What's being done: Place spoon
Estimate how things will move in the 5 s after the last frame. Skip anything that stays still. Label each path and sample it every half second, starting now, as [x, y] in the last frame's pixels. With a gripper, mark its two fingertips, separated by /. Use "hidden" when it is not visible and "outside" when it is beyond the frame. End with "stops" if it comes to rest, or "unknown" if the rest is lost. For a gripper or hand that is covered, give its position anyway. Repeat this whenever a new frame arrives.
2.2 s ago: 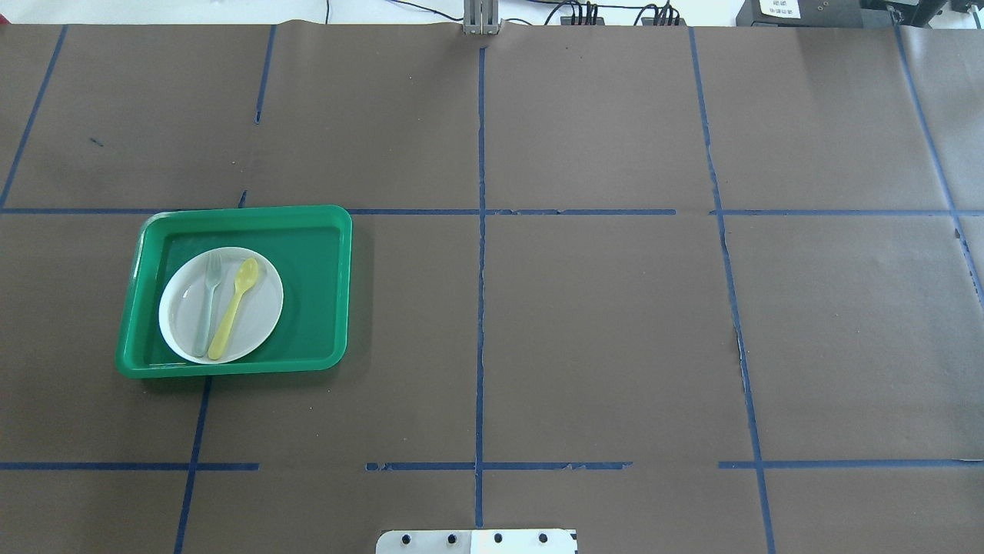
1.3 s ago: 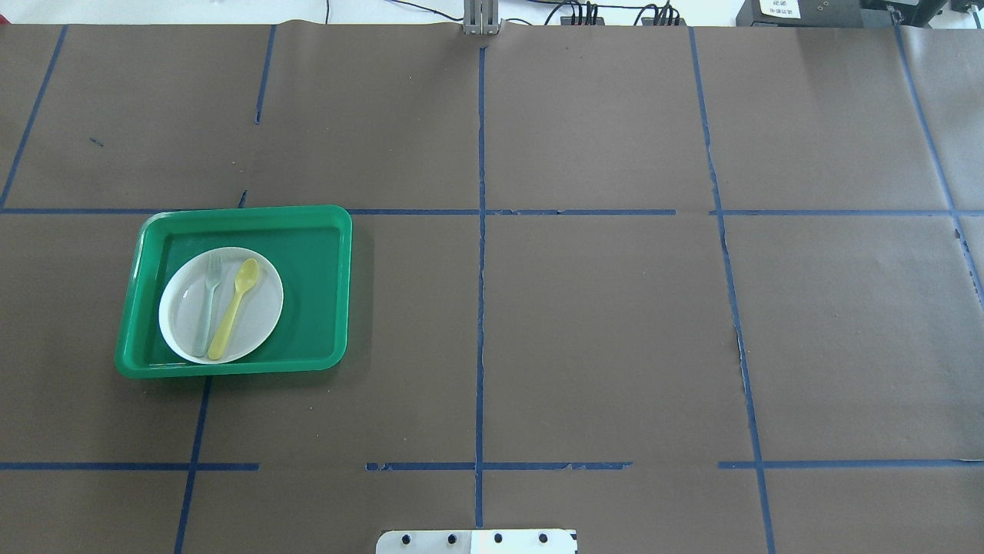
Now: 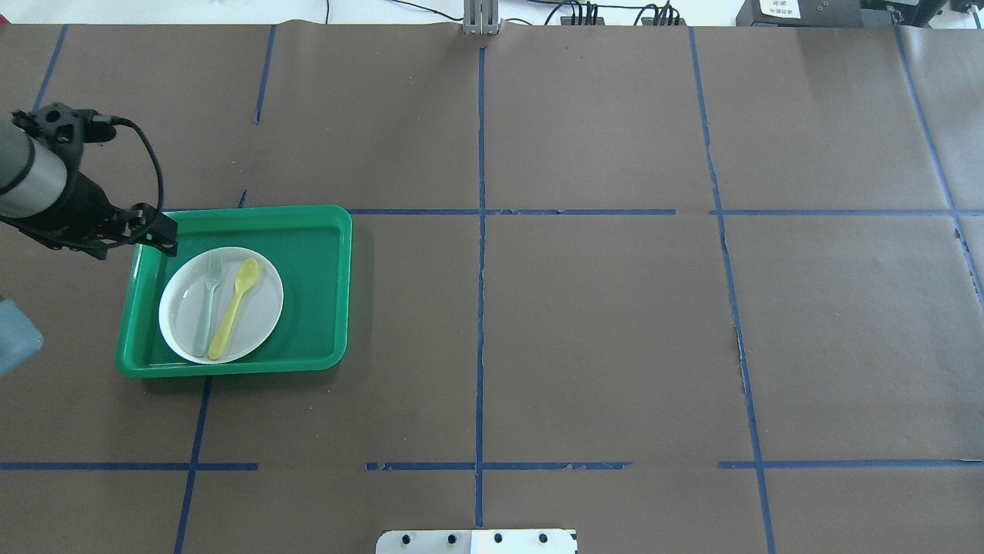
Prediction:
yellow plastic spoon: [234, 306] [234, 306] [234, 306] [234, 306] [234, 306] [235, 306] [230, 299] [222, 285] [214, 271] [250, 277] [290, 284]
robot's left gripper: [158, 279]/[218, 277] [194, 301]/[243, 299] [215, 305]/[251, 304] [215, 306]/[250, 305] [216, 307]/[247, 306] [228, 307]/[238, 307] [227, 302]/[236, 301] [205, 279]/[214, 280] [235, 261]/[244, 261] [285, 270]/[294, 269] [298, 287]/[307, 286]

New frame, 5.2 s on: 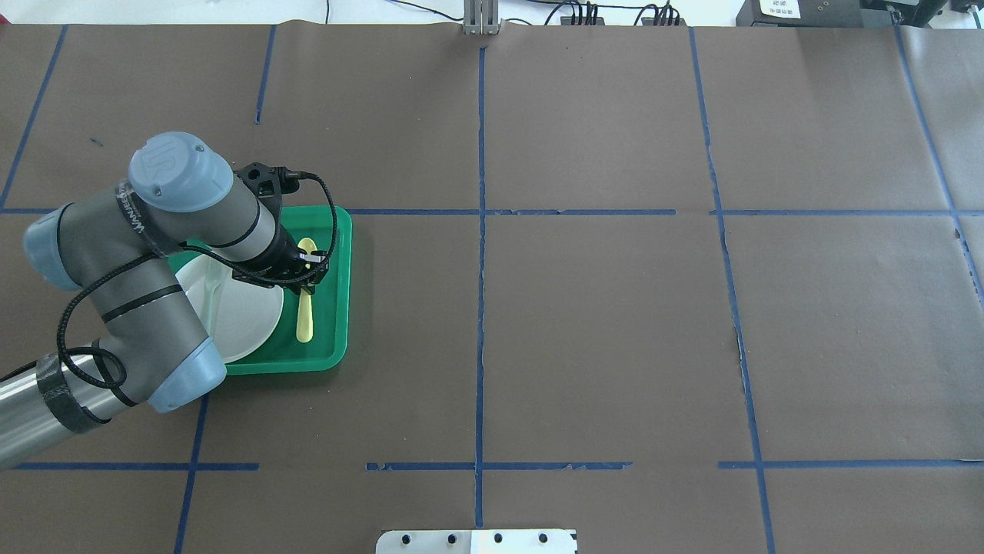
robot's left gripper: [301, 294]/[310, 293] [302, 299]/[312, 298] [283, 285]/[326, 283] [217, 207]/[280, 201] [71, 148]/[139, 166] outside outside outside outside stops

